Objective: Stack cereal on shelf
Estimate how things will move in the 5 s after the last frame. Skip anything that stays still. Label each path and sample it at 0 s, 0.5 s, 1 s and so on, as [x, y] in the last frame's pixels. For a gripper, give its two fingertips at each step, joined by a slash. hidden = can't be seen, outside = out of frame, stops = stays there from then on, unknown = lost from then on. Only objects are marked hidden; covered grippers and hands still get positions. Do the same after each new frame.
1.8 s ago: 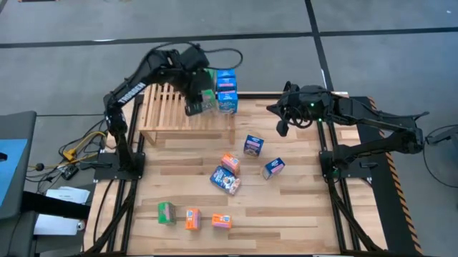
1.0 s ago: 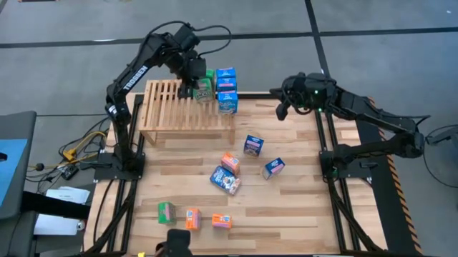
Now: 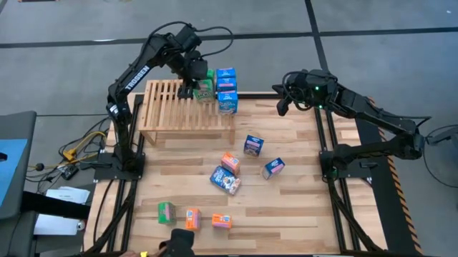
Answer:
robot's left gripper: [201, 83]/[200, 89] [202, 83]/[201, 89] [201, 82]/[200, 88] [201, 79]/[200, 87] [201, 79]/[201, 88] [202, 76]/[202, 85] [199, 73]/[200, 82] [201, 76]/[202, 85] [183, 74]/[186, 81] [185, 86]/[185, 86] [193, 94]/[193, 94]

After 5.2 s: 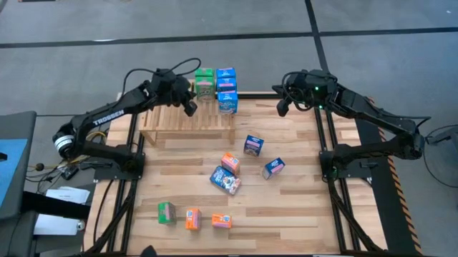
robot's left gripper: [196, 94]/[196, 94] [192, 100]/[192, 101] [186, 163]/[187, 166] [176, 191]/[179, 193] [171, 216]/[178, 220] [166, 216]/[178, 217] [165, 220]/[177, 220] [161, 215]/[173, 215] [159, 211]/[171, 210] [163, 212]/[175, 212] [169, 212]/[173, 213]

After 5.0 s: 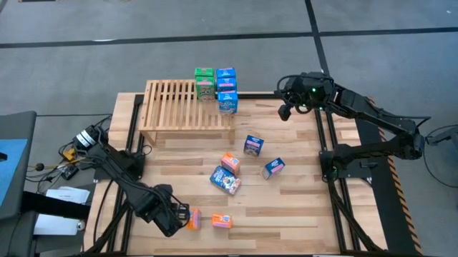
green cereal box: hidden [170, 190] [177, 141] [190, 119] [195, 106] [200, 94] [199, 99] [198, 99] [203, 100] stops
robot's left gripper: [169, 212]/[173, 213] [165, 185]/[169, 186] [174, 134]/[177, 136] [185, 113]/[187, 115] [190, 92]/[191, 95] [194, 89]/[195, 93] [192, 98]/[192, 101] [195, 96]/[195, 100] [199, 97]/[198, 101] [200, 94]/[198, 101] [201, 89]/[199, 98]
robot's right gripper: [274, 93]/[274, 93] [274, 93]/[274, 93] [274, 93]/[274, 93] [274, 92]/[274, 92] [272, 88]/[273, 88] [273, 86]/[273, 85] [269, 85]/[269, 85] stops

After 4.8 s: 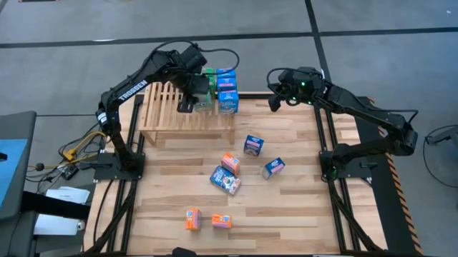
robot's left gripper: [200, 92]/[198, 101] [200, 88]/[199, 98] [204, 89]/[202, 98] [203, 88]/[202, 101] [205, 80]/[205, 97] [205, 96]/[204, 109] [204, 111]/[204, 112] [208, 108]/[208, 108] [204, 97]/[204, 97] [194, 87]/[194, 87] [195, 87]/[195, 87]
robot's right gripper: [267, 86]/[268, 86] [267, 86]/[268, 86] [267, 86]/[268, 86] [267, 86]/[268, 86] [267, 86]/[268, 86] [268, 87]/[268, 86] [268, 87]/[268, 86] [258, 96]/[258, 95] [238, 105]/[238, 104] [236, 101]/[237, 101] [240, 86]/[240, 86]

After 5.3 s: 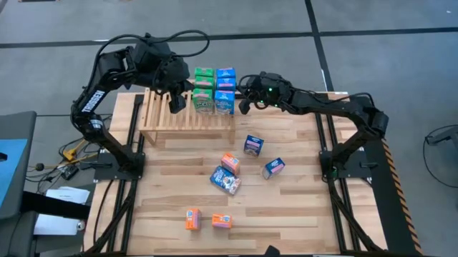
robot's left gripper: [195, 87]/[195, 87] [195, 87]/[195, 87] [195, 87]/[195, 87] [195, 87]/[195, 87] [192, 91]/[192, 91] [193, 128]/[193, 128] [196, 168]/[196, 168] [196, 179]/[195, 187] [225, 154]/[220, 168] [231, 142]/[227, 154] [236, 151]/[231, 163]
robot's right gripper: [236, 88]/[236, 88] [238, 86]/[238, 85] [239, 79]/[239, 78] [234, 79]/[234, 79] [244, 84]/[244, 84] [263, 116]/[264, 113] [273, 145]/[273, 140] [273, 143]/[276, 137] [273, 149]/[278, 139] [281, 150]/[285, 140] [293, 144]/[298, 135]

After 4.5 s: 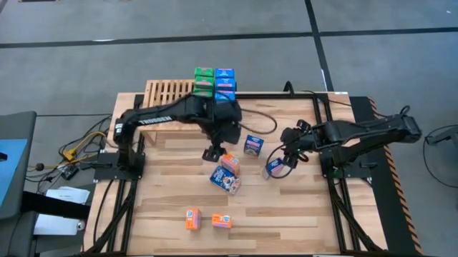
orange cereal box: [230, 163] [230, 163] [230, 163] [230, 163] [231, 164] [231, 163] [223, 153] [201, 124] [184, 83] [180, 67] [182, 68]
robot's left gripper: [231, 142]/[227, 154] [236, 151]/[231, 163] [237, 155]/[232, 166] [235, 156]/[230, 167] [234, 158]/[230, 166] [235, 155]/[232, 163] [223, 144]/[221, 153] [201, 117]/[200, 126] [174, 72]/[176, 82] [172, 57]/[174, 65] [179, 61]/[179, 69]
robot's right gripper: [281, 150]/[285, 140] [293, 144]/[298, 135] [294, 145]/[299, 135] [294, 145]/[299, 135] [294, 145]/[299, 135] [294, 145]/[299, 135] [294, 145]/[299, 135] [293, 145]/[298, 135] [291, 141]/[296, 131] [292, 132]/[299, 124] [293, 129]/[300, 122]

